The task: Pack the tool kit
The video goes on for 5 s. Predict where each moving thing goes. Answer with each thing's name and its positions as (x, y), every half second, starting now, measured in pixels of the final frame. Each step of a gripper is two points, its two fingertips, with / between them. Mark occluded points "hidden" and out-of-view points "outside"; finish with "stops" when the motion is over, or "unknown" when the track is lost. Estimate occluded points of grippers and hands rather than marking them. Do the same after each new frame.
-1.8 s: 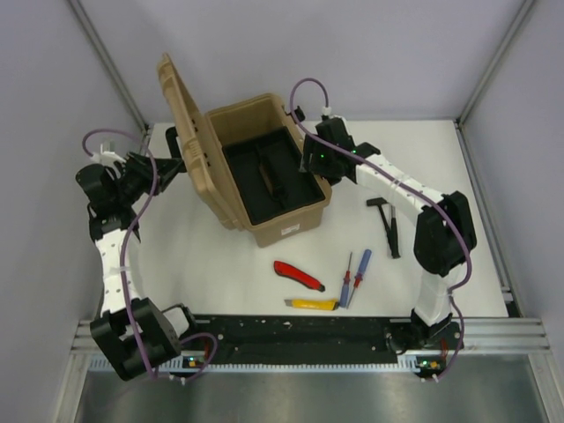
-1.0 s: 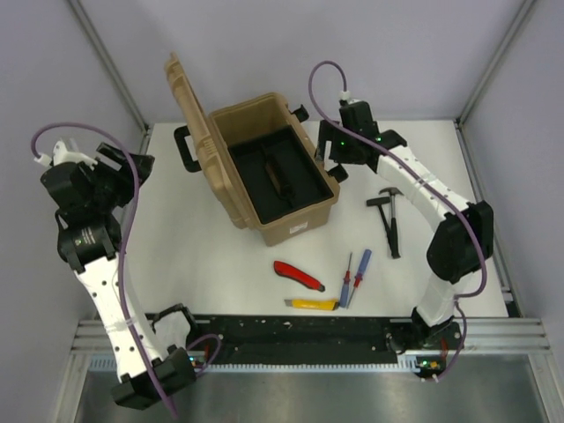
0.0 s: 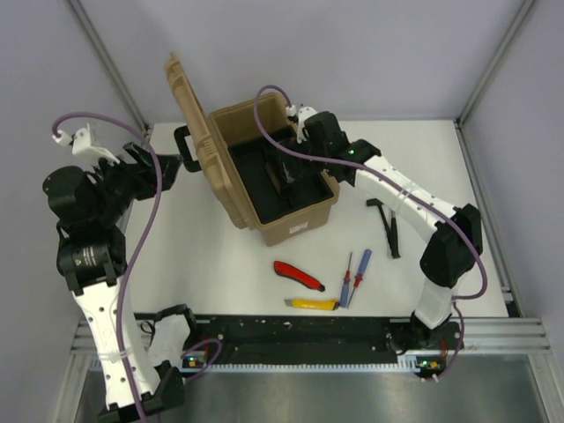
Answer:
black tool tray: (279, 174) (279, 174) (279, 172) (290, 157) (353, 125) (404, 128) (445, 158) (434, 153) (429, 156) stops
robot's left gripper: (156, 163)/(179, 155) (149, 156)/(175, 150) (144, 159)/(170, 152) (137, 168)/(168, 163) (145, 168)/(174, 165) (154, 164)/(182, 162) (158, 160)/(184, 156) (157, 140)/(184, 137) (162, 137)/(188, 135) (187, 136)/(205, 142) (193, 137)/(213, 141)
robot's right gripper: (282, 173)/(306, 163) (272, 188)/(291, 176) (279, 182)/(286, 178) (281, 154)/(289, 151) (333, 119)/(341, 117) (404, 136)/(412, 138) (440, 163)/(447, 167) (428, 157)/(434, 159) (418, 156)/(434, 163) (413, 133)/(433, 141) (345, 163)/(359, 163)

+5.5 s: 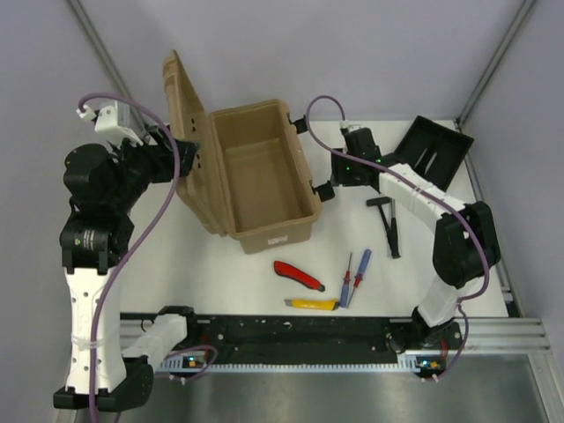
claw hammer: (393, 219) (393, 219) (393, 219) (393, 219) (393, 219) (393, 219) (393, 219) (392, 219) (395, 209) (384, 165) (298, 156)
robot's left gripper: (170, 147)/(196, 142) (148, 137)/(178, 135) (185, 141)/(211, 154) (226, 152)/(243, 167) (229, 149)/(245, 164) (227, 148)/(244, 163) (226, 149)/(244, 165) (222, 152)/(240, 168) (221, 151)/(239, 167) (215, 146)/(235, 162) (179, 146)/(207, 154)
robot's right gripper: (331, 181)/(345, 180) (324, 172)/(348, 171) (356, 171)/(383, 175) (364, 227)/(387, 232) (392, 225)/(410, 232) (388, 217)/(398, 220) (391, 219)/(397, 221) (390, 218)/(396, 219) (396, 215)/(398, 216) (394, 151)/(396, 152) (281, 155)/(282, 155)

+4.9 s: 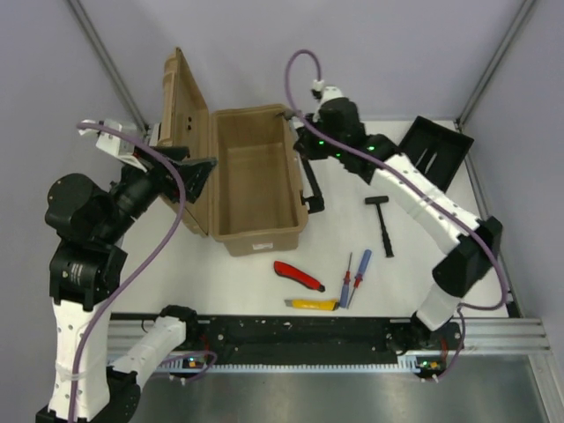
claw hammer: (303, 152) (275, 175) (267, 184) (270, 188) stops
black mallet: (382, 222) hidden hidden hidden (382, 222) (382, 222) (381, 222) (378, 218) (365, 176) (285, 150) (249, 172)
robot's left gripper: (188, 146)/(214, 156) (161, 151)/(190, 152) (161, 151)/(191, 151) (161, 150)/(190, 150) (166, 150)/(195, 152) (177, 148)/(206, 153) (184, 146)/(212, 151) (184, 145)/(212, 150) (184, 145)/(212, 150) (179, 146)/(207, 151) (172, 149)/(201, 154)
robot's right gripper: (298, 146)/(300, 145) (266, 181)/(268, 180) (269, 188)/(270, 188) (255, 175)/(272, 171) (279, 119)/(304, 116) (368, 192)/(395, 197) (373, 223)/(391, 226) (381, 225)/(381, 225) (365, 179)/(366, 179) (272, 140)/(273, 140) (251, 179)/(251, 179)

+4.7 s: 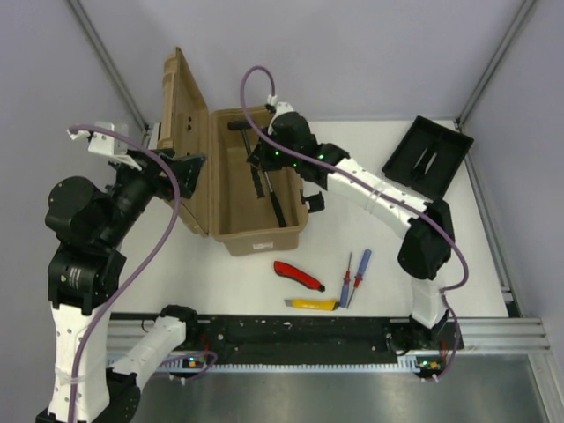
black tool tray: (428, 157) (428, 157) (428, 157) (428, 157) (428, 157) (428, 157) (428, 157) (428, 157) (428, 157) (425, 154) (401, 125)
black mallet: (248, 154) (250, 181) (252, 195) stops
robot's right gripper: (251, 159)/(252, 159) (252, 185)/(252, 185) (247, 196)/(254, 195) (243, 169)/(256, 167) (339, 111)/(372, 117) (391, 142)/(416, 151) (419, 158)/(436, 168) (418, 163)/(429, 169) (420, 161)/(430, 165) (422, 163)/(427, 166) (397, 123)/(404, 125)

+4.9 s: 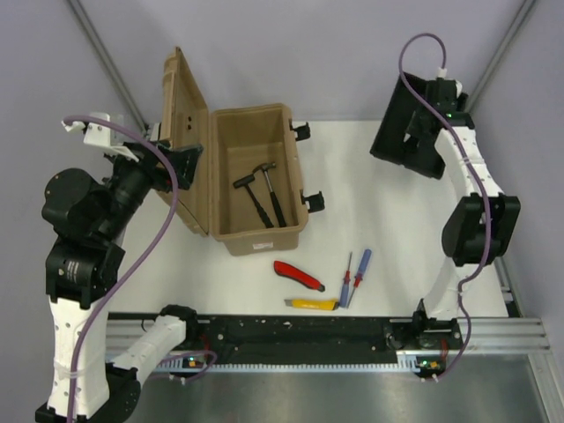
black tool tray: (419, 126) (320, 123) (264, 145) (259, 168) (259, 177) (257, 180) (257, 181) (256, 181) (256, 181) (258, 177) (256, 184)
robot's left gripper: (169, 140)/(200, 144) (168, 144)/(198, 146) (141, 154)/(173, 149) (139, 157)/(171, 151) (142, 160)/(174, 153) stops
robot's right gripper: (412, 132)/(418, 134) (315, 131)/(323, 130) (252, 162)/(260, 161) (253, 174)/(261, 174) (254, 183)/(261, 182) (252, 184)/(259, 183) (251, 186)/(258, 185) (251, 186)/(258, 186) (250, 186)/(257, 186) (250, 182)/(258, 182) (249, 189)/(256, 189)

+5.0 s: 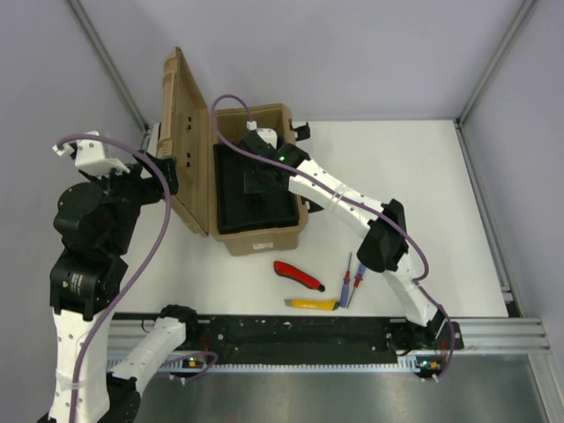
red utility knife: (298, 275) (298, 275) (298, 275) (298, 275) (298, 275) (298, 275) (298, 275) (298, 275) (298, 275) (296, 265) (288, 233)
robot's left gripper: (141, 163)/(173, 156) (141, 163)/(173, 156) (141, 163)/(173, 156) (139, 163)/(171, 156) (185, 148)/(213, 158) (238, 149)/(258, 162) (239, 160)/(262, 167) (227, 158)/(251, 168) (220, 163)/(244, 173) (214, 170)/(239, 180) (214, 166)/(240, 175)
robot's right gripper: (249, 189)/(256, 189) (250, 190)/(257, 190) (247, 189)/(260, 190) (246, 178)/(267, 177) (296, 201)/(319, 187) (303, 277)/(317, 258) (288, 276)/(301, 258) (283, 282)/(296, 262) (292, 287)/(307, 268) (297, 277)/(302, 272) (310, 272)/(315, 265)

